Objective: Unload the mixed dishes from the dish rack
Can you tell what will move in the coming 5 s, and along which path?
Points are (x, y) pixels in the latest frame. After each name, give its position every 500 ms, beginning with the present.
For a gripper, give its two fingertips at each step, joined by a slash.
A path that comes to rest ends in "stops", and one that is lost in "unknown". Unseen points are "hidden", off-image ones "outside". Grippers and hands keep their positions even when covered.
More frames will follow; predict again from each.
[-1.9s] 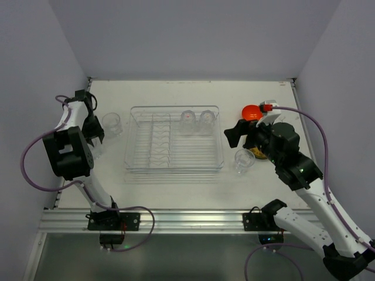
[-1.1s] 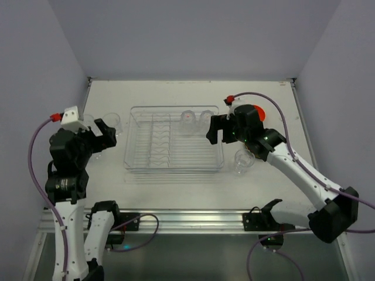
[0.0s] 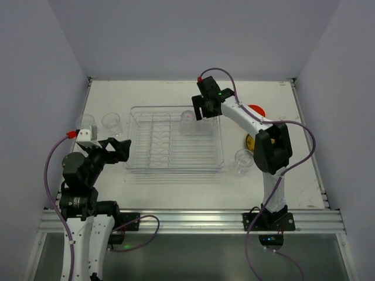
clear drinking glass: (207, 121) (208, 119) (209, 112) (202, 126) (191, 118) hidden (107, 134) (109, 141) (110, 144) stops
robot's left gripper: (109, 140)/(129, 140) (110, 140)/(130, 140) (127, 128)/(142, 132) (182, 132)/(182, 145) (193, 144)/(193, 145) (154, 110)/(155, 110) (112, 133)/(113, 133) (118, 140)/(119, 140) (114, 144)/(119, 143) (96, 126)/(118, 122) (84, 138)/(107, 131)
robot's right gripper: (201, 118)/(217, 114) (201, 120)/(214, 116) (206, 103)/(222, 100) (204, 130)/(211, 119) (201, 138)/(204, 125) (216, 131)/(232, 116) (218, 129)/(235, 117) (217, 131)/(234, 118) (216, 131)/(233, 119) (208, 129)/(226, 120) (185, 110)/(205, 108)

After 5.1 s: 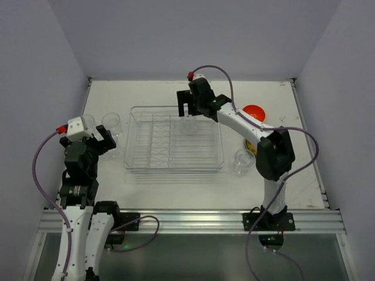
clear drinking glass: (187, 121) (189, 120) (194, 116) (199, 116) (198, 133) (192, 135) (189, 139) (182, 125) hidden (101, 159) (101, 169)
robot's left gripper: (86, 138)/(109, 131) (88, 136)/(111, 130) (92, 135)/(115, 130) (131, 128)/(145, 129) (172, 137)/(170, 148) (185, 147)/(180, 156) (182, 148)/(182, 148) (166, 122)/(166, 122) (100, 143)/(100, 143) (108, 155)/(108, 155) (110, 165)/(111, 165)
robot's right gripper: (180, 111)/(200, 108) (181, 122)/(196, 118) (185, 123)/(199, 119) (202, 115)/(213, 112) (202, 138)/(205, 131) (198, 139)/(197, 131) (194, 145)/(193, 135) (215, 124)/(233, 121) (225, 132)/(246, 131) (224, 133)/(244, 132) (223, 134)/(242, 132)

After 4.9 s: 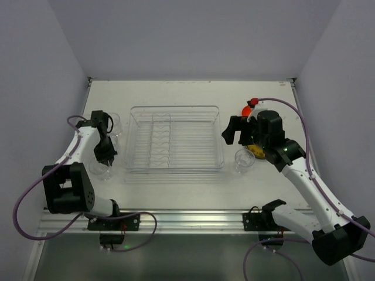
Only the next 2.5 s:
robot's left gripper: (110, 165)/(110, 165) (99, 164)/(117, 157) (84, 136)/(108, 129) (78, 149)/(104, 145) (75, 152)/(102, 149) (76, 151)/(103, 148)
robot's right gripper: (223, 134)/(243, 132) (222, 134)/(242, 132) (224, 139)/(245, 133) (253, 139)/(279, 140) (277, 152)/(302, 155) (282, 154)/(307, 157)

